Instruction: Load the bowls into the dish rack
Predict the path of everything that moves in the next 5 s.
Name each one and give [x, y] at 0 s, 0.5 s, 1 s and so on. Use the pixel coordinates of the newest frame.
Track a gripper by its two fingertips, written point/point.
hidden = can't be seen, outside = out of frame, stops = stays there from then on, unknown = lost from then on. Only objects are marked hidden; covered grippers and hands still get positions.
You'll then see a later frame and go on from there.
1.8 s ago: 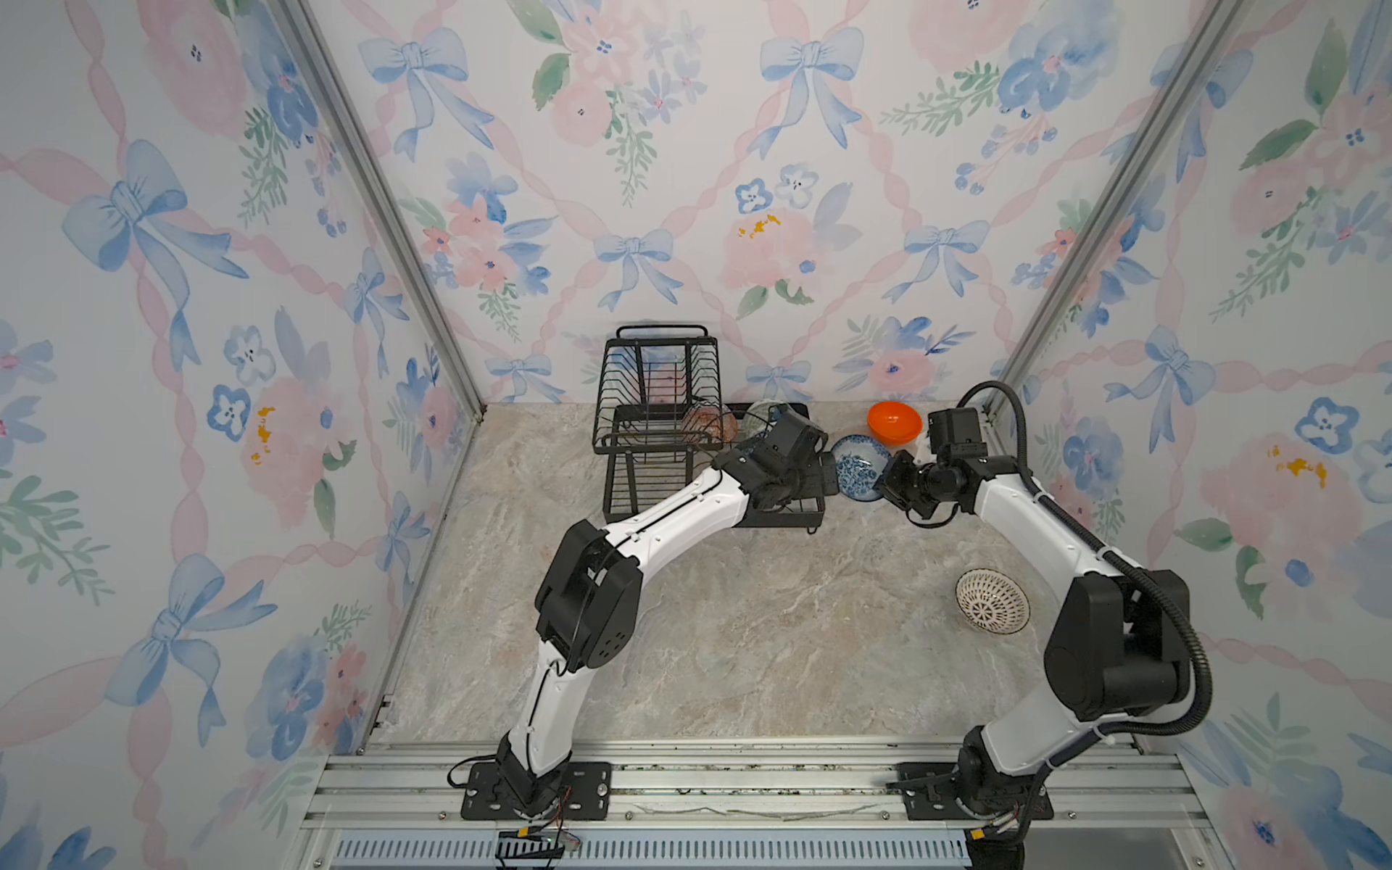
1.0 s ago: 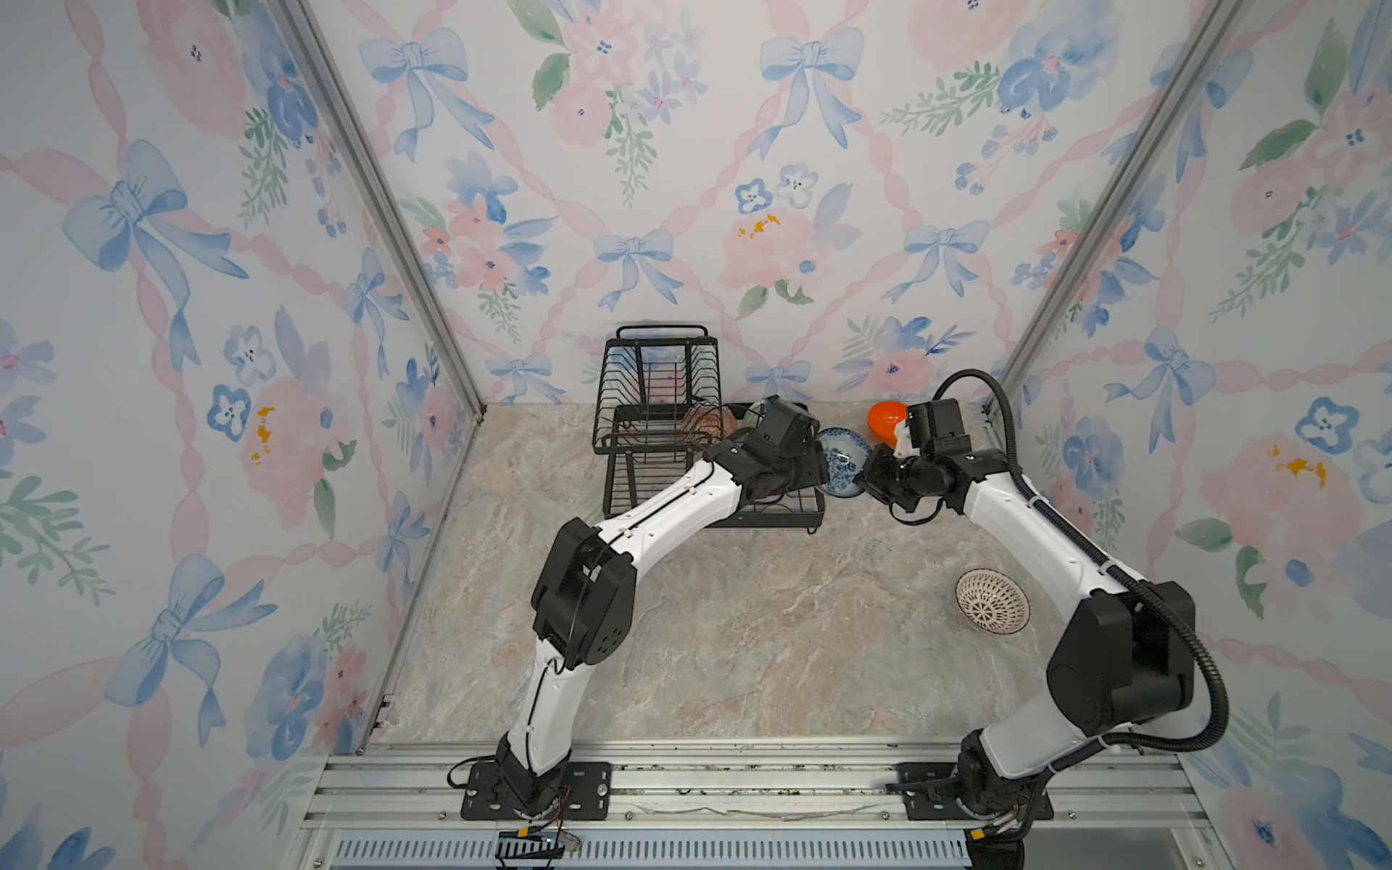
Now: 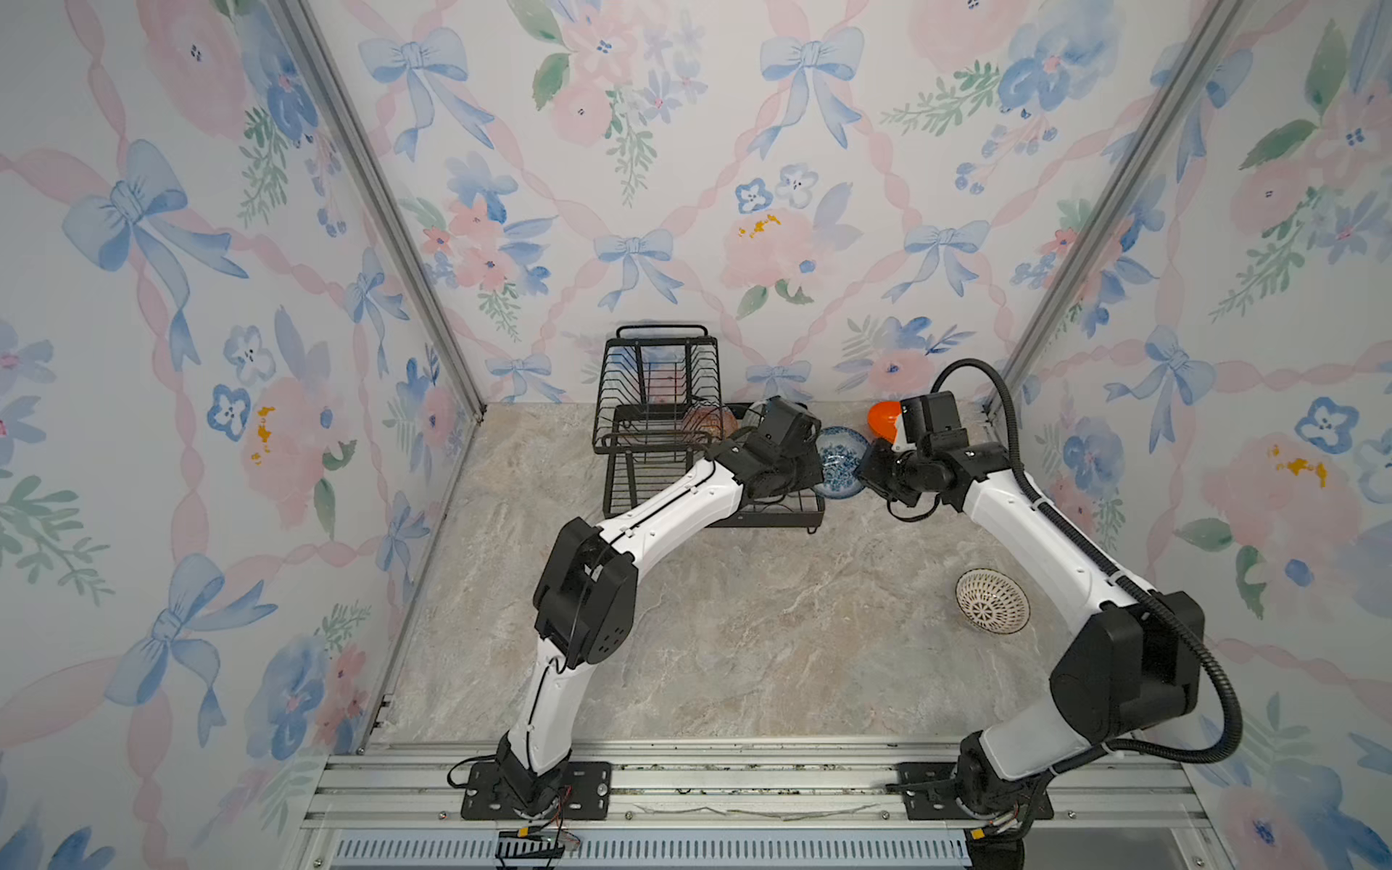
blue floral bowl: [840, 461] [832, 445] [824, 429] [818, 409] [827, 404] [834, 402] [825, 401] [818, 399] [819, 401] [809, 407] [781, 429]
robot's left gripper: [810, 471]/[815, 470] [799, 466]/[802, 466] [794, 426]/[797, 425] [785, 405]/[788, 405] [805, 381]/[809, 381] [800, 392]/[803, 393] [796, 390]/[799, 391] [783, 398]/[793, 398] [756, 398]/[801, 400] [723, 405]/[788, 405] [690, 430]/[750, 426]
robot's right gripper: [857, 471]/[865, 477] [855, 451]/[879, 470] [875, 394]/[902, 438] [886, 345]/[890, 400] [874, 328]/[859, 386] [859, 346]/[847, 382] [844, 363]/[839, 379] [829, 366]/[827, 370] [828, 370]/[827, 373] [824, 370]/[824, 373] [784, 407]/[785, 409]

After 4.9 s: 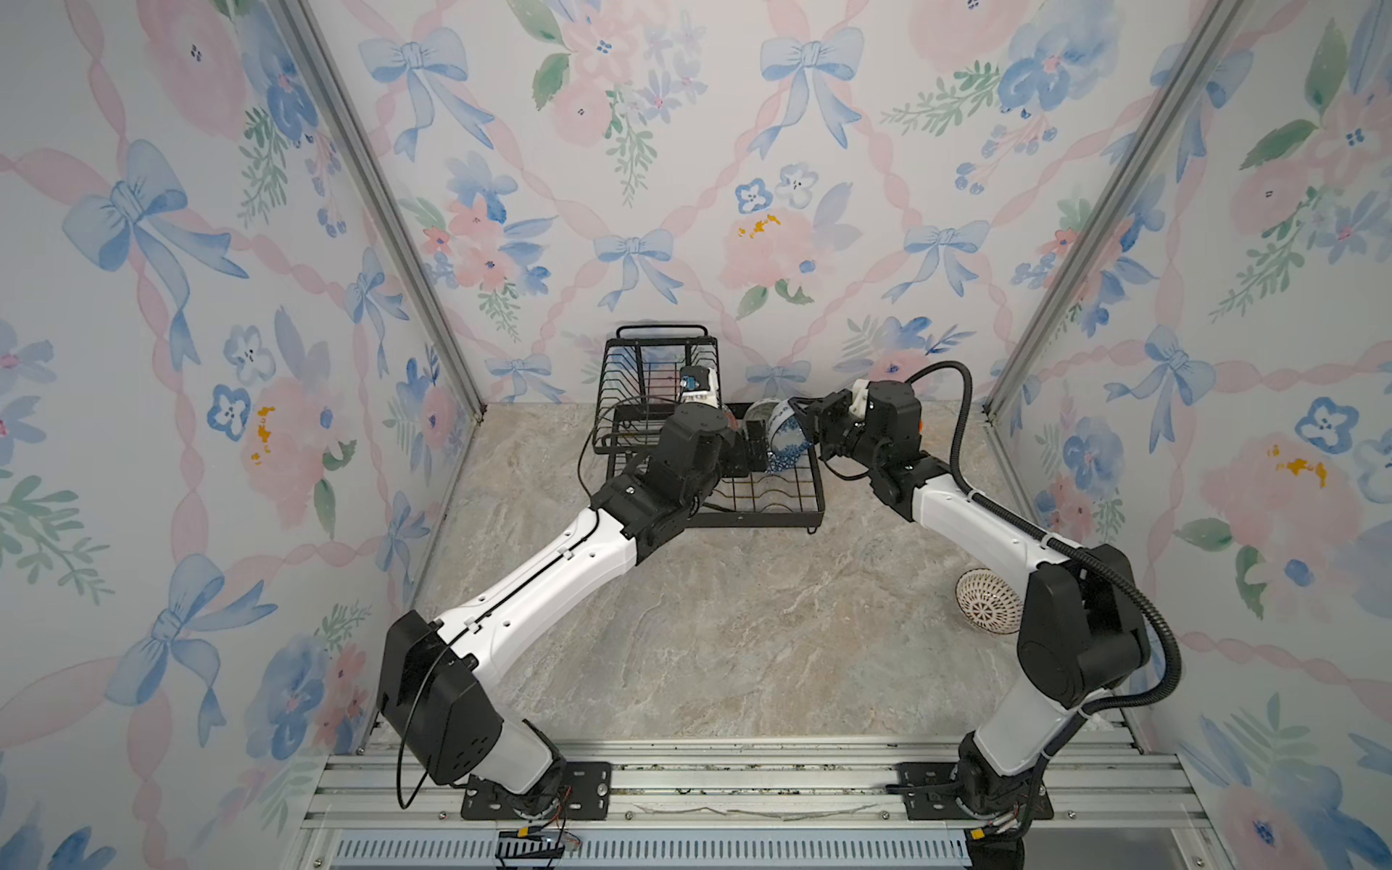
blue floral bowl: [785, 424] [762, 448] [738, 468] hidden hidden hidden hidden hidden hidden hidden hidden
robot's left gripper: [702, 426]/[762, 423] [676, 434]/[734, 430] [669, 440]/[725, 435] [657, 445]/[712, 439] [653, 447]/[708, 441] [652, 450]/[707, 446] stops
robot's right gripper: [790, 400]/[790, 402] [752, 438]/[753, 440] [724, 449]/[726, 451] [703, 436]/[704, 438] [692, 424]/[693, 426] [689, 419]/[690, 421] [693, 423]/[693, 425] [701, 428]/[701, 430] [701, 428]/[701, 431] [694, 430]/[694, 437] [693, 434]/[693, 443]

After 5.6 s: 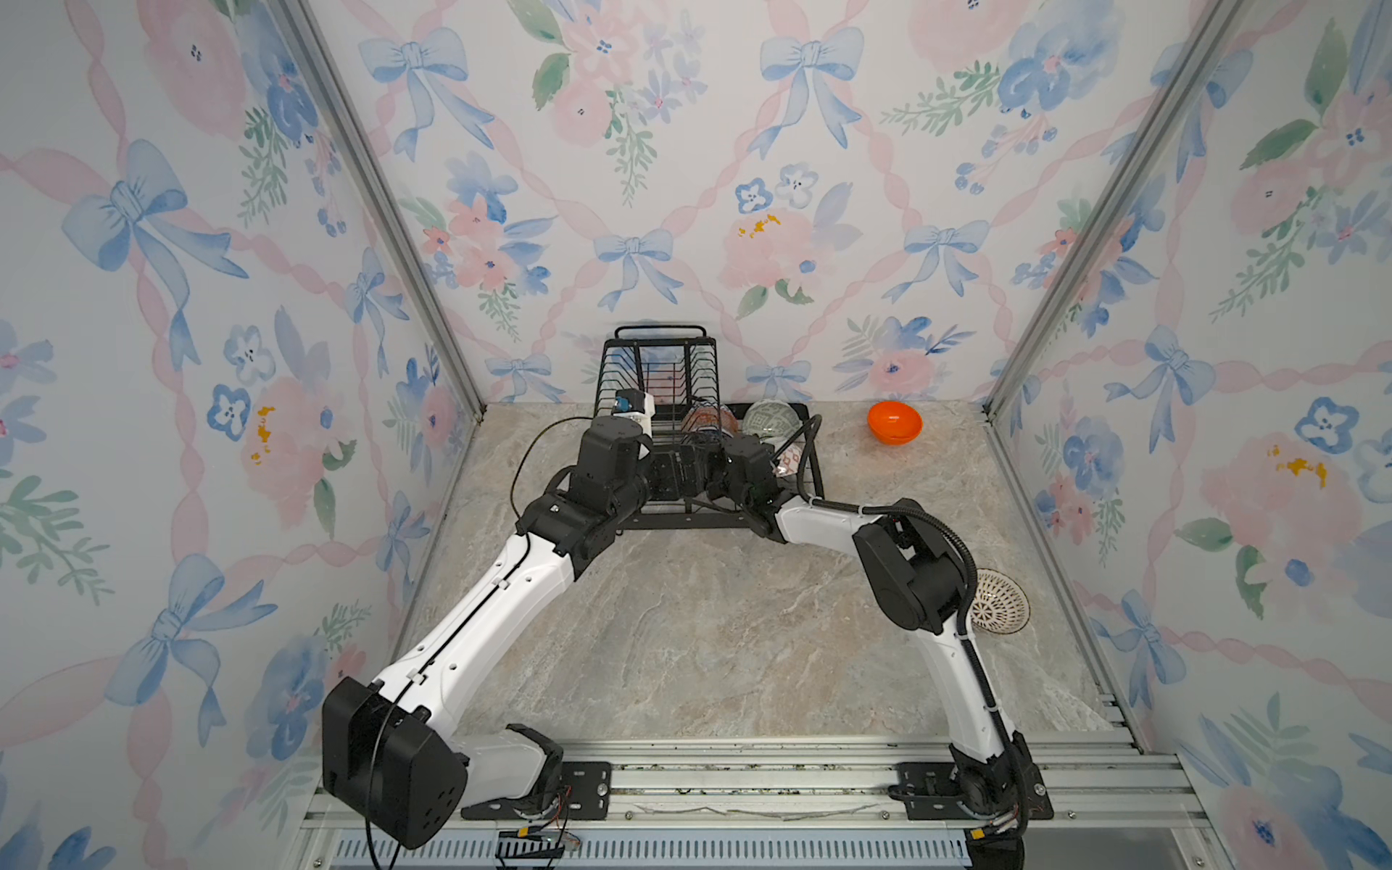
robot's left gripper: [648, 458]/[703, 455] [651, 458]/[706, 454] [652, 451]/[707, 446] [658, 440]/[714, 435] [698, 446]/[755, 448] [699, 446]/[757, 450] [699, 445]/[756, 451] [686, 450]/[743, 456] [680, 456]/[737, 465] stops
robot's right gripper: [698, 441]/[698, 455] [726, 431]/[727, 453] [738, 401]/[743, 443] [776, 398]/[787, 442] [787, 447]/[804, 491] [783, 448]/[801, 491] [777, 449]/[797, 491] [770, 449]/[790, 491] [765, 450]/[784, 492] [763, 440]/[784, 480] [767, 424]/[787, 464]

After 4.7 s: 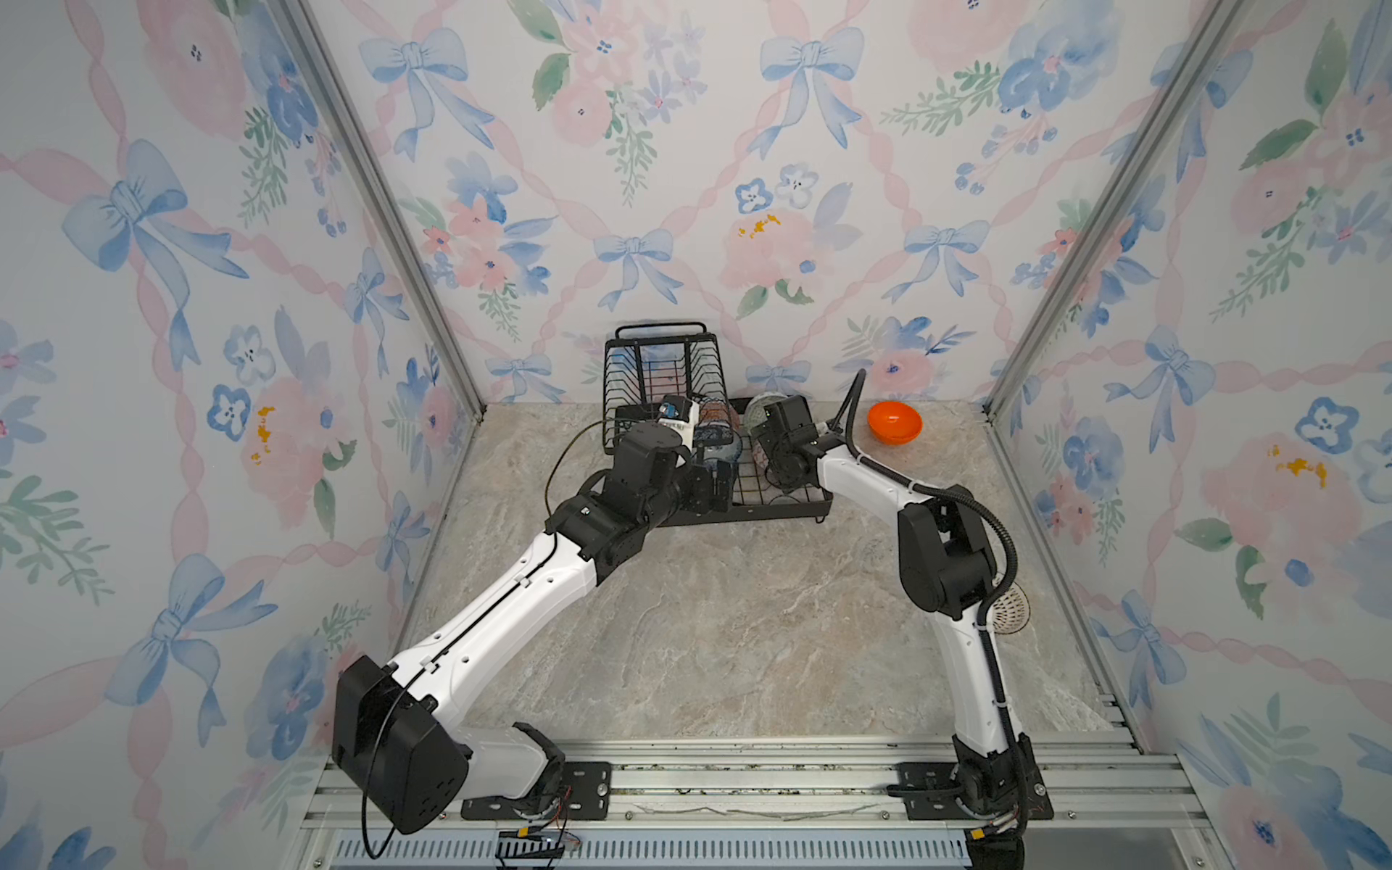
blue and red patterned bowl: [774, 457] [770, 452] [769, 451] [768, 451] [767, 449] [761, 445] [759, 443] [759, 442] [759, 438] [761, 420] [761, 410]
robot's left gripper: [679, 459]/[736, 468] [679, 458]/[736, 469] [676, 464]/[733, 475] [654, 456]/[712, 464] [637, 397]/[694, 390] [639, 402]/[691, 386] stops
robot's right gripper: [765, 431]/[786, 470] [772, 428]/[792, 468] [776, 429]/[792, 471] [774, 436]/[786, 479] [769, 429]/[781, 471] [764, 421]/[773, 461] [761, 418]/[770, 457] [760, 418]/[768, 457] [762, 417]/[770, 457] [763, 393]/[768, 432] [766, 381]/[769, 420]

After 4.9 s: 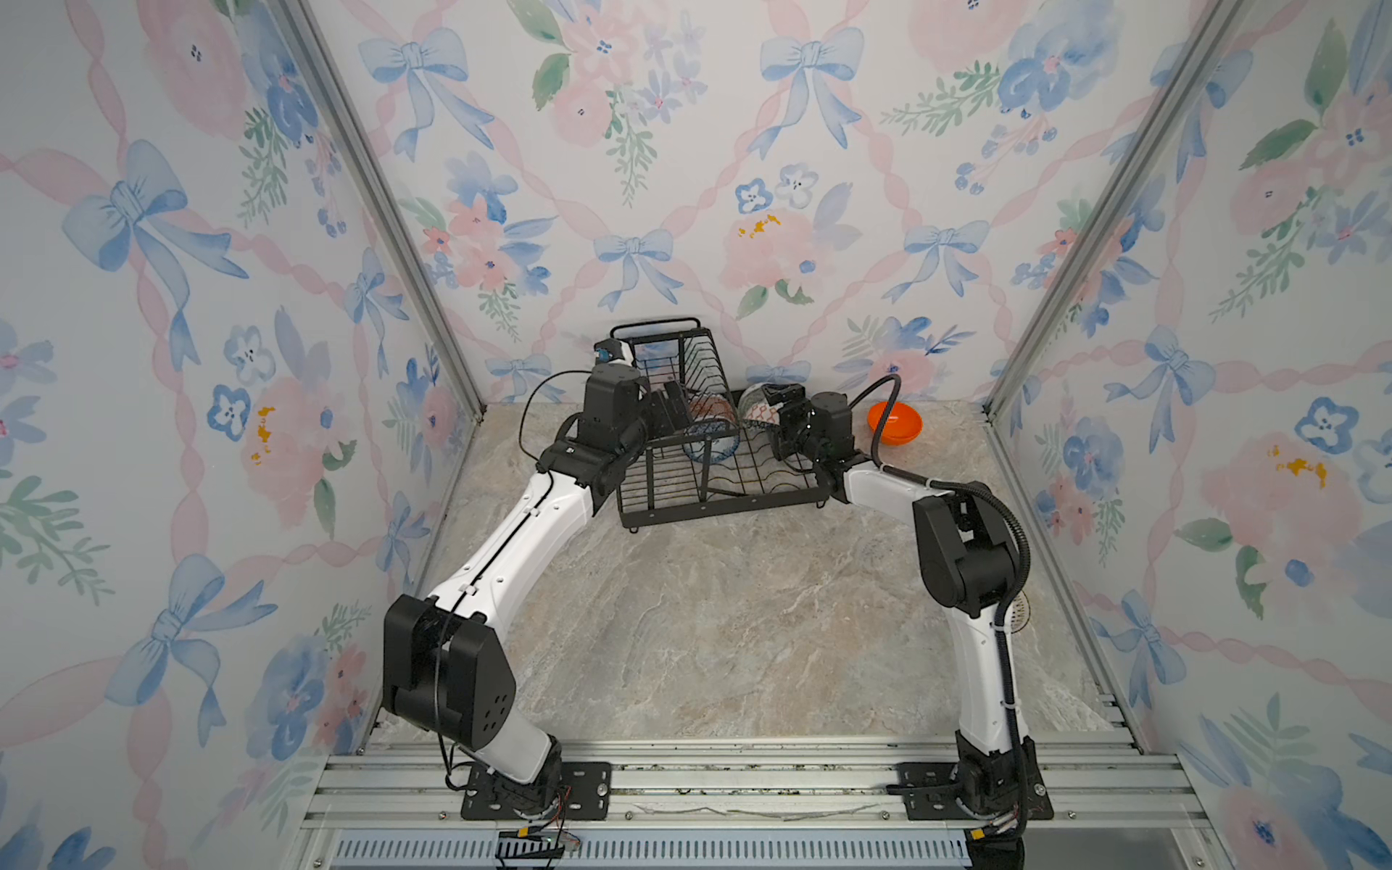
robot's right gripper: [766, 385]/[769, 424] [771, 390]/[771, 430] [771, 382]/[768, 421] [769, 388]/[767, 409] [769, 392]/[769, 397] [772, 394]/[772, 396] [774, 388]/[774, 390] [775, 383]/[775, 385] [781, 389]/[781, 391] [778, 396]/[778, 398] [775, 406]/[774, 408]

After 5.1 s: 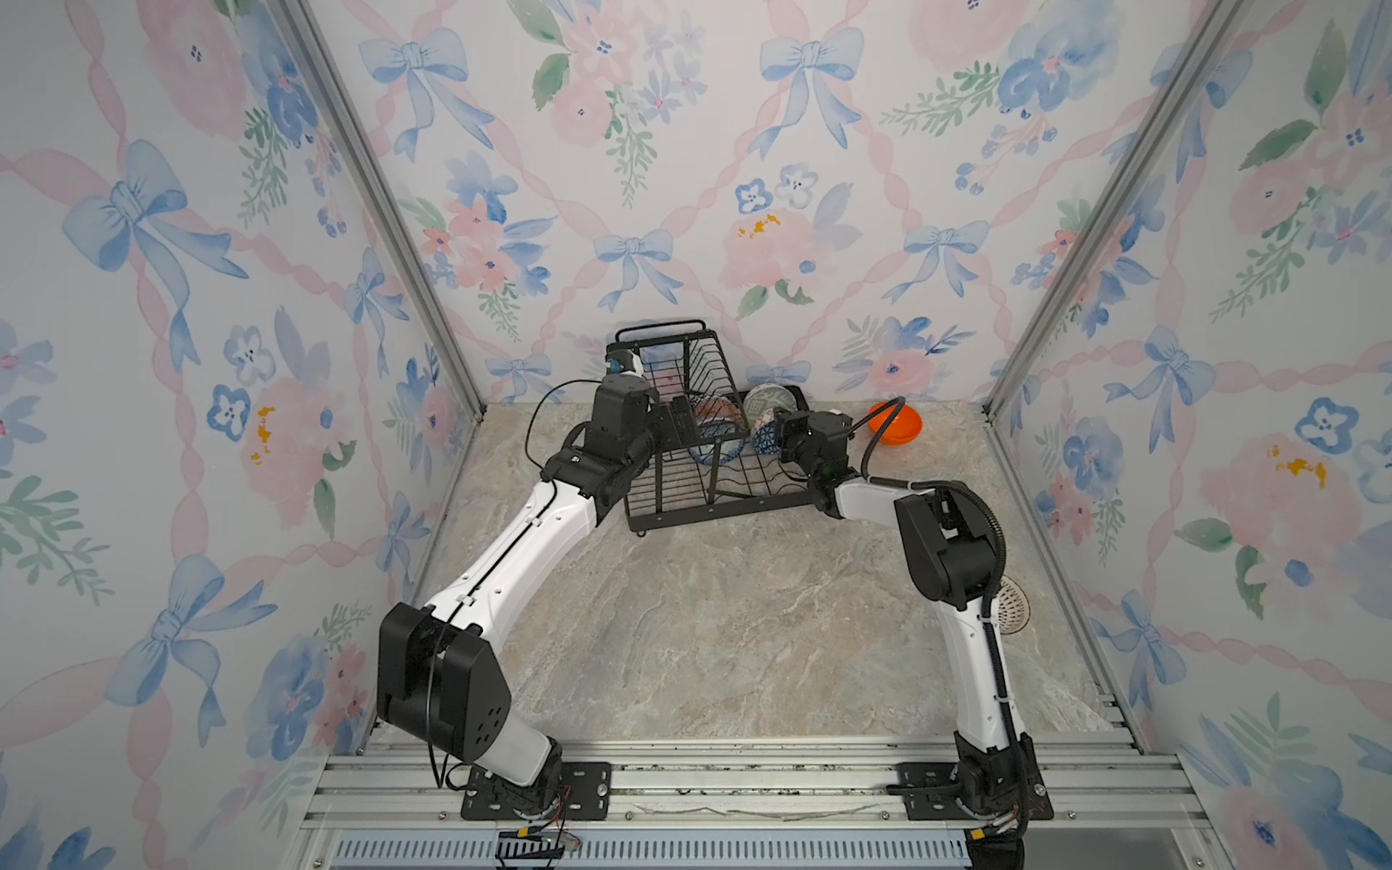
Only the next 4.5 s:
robot's left gripper: [641, 420]/[694, 407] [641, 420]/[695, 407] [642, 418]/[696, 405] [647, 402]/[702, 390] [687, 383]/[747, 377] [805, 421]/[866, 432] [850, 456]/[908, 473] [843, 454]/[900, 470] [838, 450]/[894, 466] [823, 447]/[877, 461]
robot's right gripper: [775, 409]/[774, 411] [776, 410]/[776, 413] [773, 403]/[772, 416] [787, 364]/[782, 403] [832, 367]/[844, 411] [919, 440]/[951, 482] [925, 448]/[954, 488] [907, 425]/[934, 451] [896, 424]/[912, 438] [902, 440]/[904, 441]

